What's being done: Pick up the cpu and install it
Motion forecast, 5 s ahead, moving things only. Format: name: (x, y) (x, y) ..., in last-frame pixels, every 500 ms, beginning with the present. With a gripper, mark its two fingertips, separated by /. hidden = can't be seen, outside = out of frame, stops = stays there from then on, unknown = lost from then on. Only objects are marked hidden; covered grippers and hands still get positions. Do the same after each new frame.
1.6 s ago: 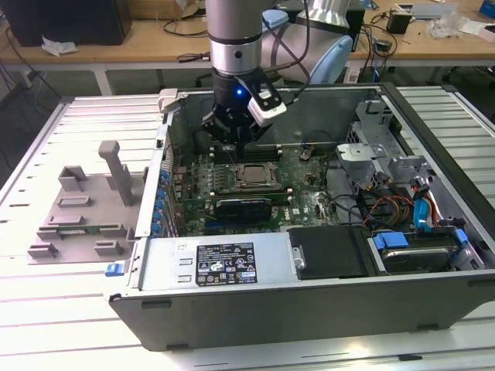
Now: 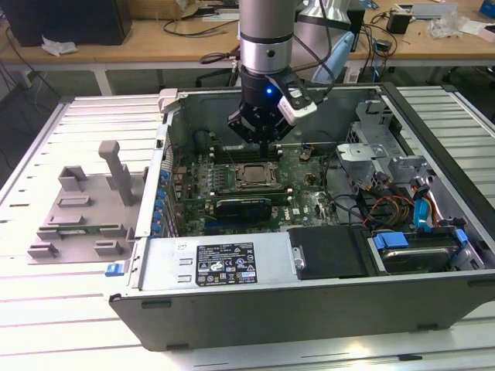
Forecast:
gripper: (263, 157)/(263, 157) (264, 150)/(263, 150) (264, 144)/(264, 144) (262, 144)/(262, 144) (262, 144)/(262, 144) (262, 144)/(262, 144) (256, 144)/(256, 144) (251, 144)/(250, 144) (245, 144)/(244, 144) (235, 144)/(235, 144) (229, 144)/(229, 144)

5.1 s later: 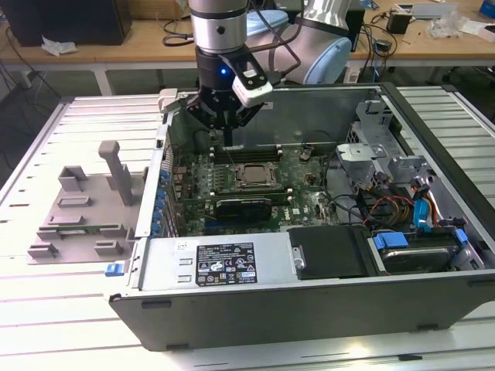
gripper: (229, 144)/(228, 144) (227, 145)/(227, 145) (221, 147)/(221, 147) (218, 147)/(218, 147) (216, 143)/(215, 143) (215, 140)/(214, 140) (215, 140)/(214, 140) (215, 142)/(215, 142) (217, 143)/(217, 143) (223, 144)/(223, 144) (231, 145)/(231, 145)

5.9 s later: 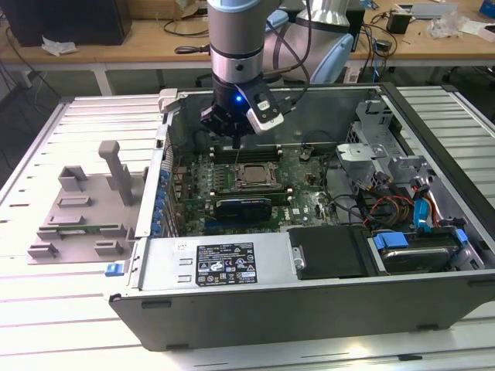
gripper: (237, 146)/(236, 146) (237, 146)/(236, 146) (237, 145)/(236, 145) (237, 145)/(237, 145) (241, 146)/(241, 146) (243, 147)/(243, 147) (247, 148)/(247, 148) (251, 150)/(251, 150) stops

